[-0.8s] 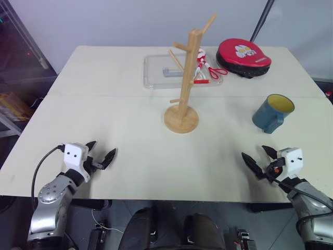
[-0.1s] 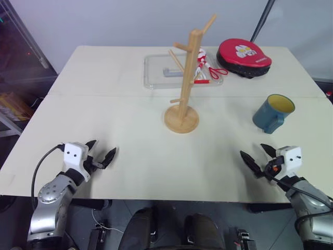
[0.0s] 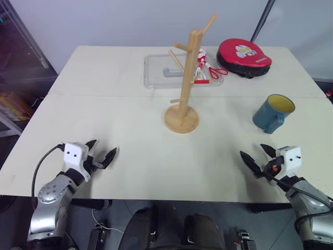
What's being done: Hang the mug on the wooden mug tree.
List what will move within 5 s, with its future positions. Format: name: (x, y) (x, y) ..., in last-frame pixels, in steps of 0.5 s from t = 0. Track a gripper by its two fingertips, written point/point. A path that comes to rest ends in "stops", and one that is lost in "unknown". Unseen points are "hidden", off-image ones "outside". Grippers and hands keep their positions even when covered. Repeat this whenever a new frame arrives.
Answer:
blue mug with yellow interior: (273, 113) (273, 112) (271, 111) (270, 110) (270, 110) (270, 110) (268, 108) (266, 109) (249, 106) (219, 102) (201, 102)
left gripper: (97, 140)/(117, 147) (131, 139)/(147, 157) (155, 138)/(168, 162) (159, 137)/(172, 162) (160, 135)/(173, 160) (162, 133)/(175, 159) (162, 132)/(175, 158) (162, 131)/(176, 156) (157, 126)/(171, 151) (144, 111)/(159, 134) (138, 101)/(153, 124)
right gripper: (240, 151)/(260, 144) (249, 138)/(271, 137) (257, 129)/(278, 131) (264, 125)/(280, 127) (268, 122)/(278, 123) (272, 119)/(277, 120) (272, 116)/(277, 118) (271, 114)/(276, 117) (262, 107)/(266, 106) (236, 94)/(238, 90) (217, 90)/(221, 81)

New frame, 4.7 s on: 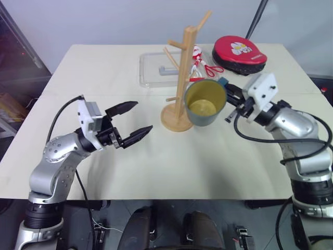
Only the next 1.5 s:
blue mug with yellow interior: (206, 102) (198, 101) (190, 100) (185, 100)
right gripper: (222, 89)/(224, 83) (214, 90)/(219, 79) (205, 92)/(213, 75) (200, 91)/(210, 70)

